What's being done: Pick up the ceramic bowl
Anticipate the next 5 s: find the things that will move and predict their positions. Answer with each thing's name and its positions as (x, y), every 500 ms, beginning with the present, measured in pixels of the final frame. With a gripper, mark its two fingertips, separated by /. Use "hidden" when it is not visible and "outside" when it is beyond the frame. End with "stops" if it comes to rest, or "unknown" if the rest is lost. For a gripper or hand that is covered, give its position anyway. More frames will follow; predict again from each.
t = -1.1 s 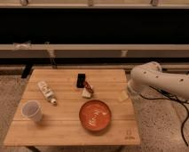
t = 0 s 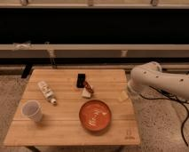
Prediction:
orange ceramic bowl: (95, 115) (95, 115) (95, 115) (95, 115) (95, 115) (95, 115) (95, 115) (96, 116) (98, 119) (101, 122) (103, 119)
robot's right gripper: (119, 101)/(135, 92) (119, 101)/(135, 92) (119, 101)/(135, 92) (119, 101)/(135, 92) (119, 103)/(134, 94) (109, 115)/(124, 103) (99, 116)/(113, 104) (98, 117)/(111, 105) (100, 117)/(110, 108) (108, 112)/(110, 110) (114, 107)/(115, 107)

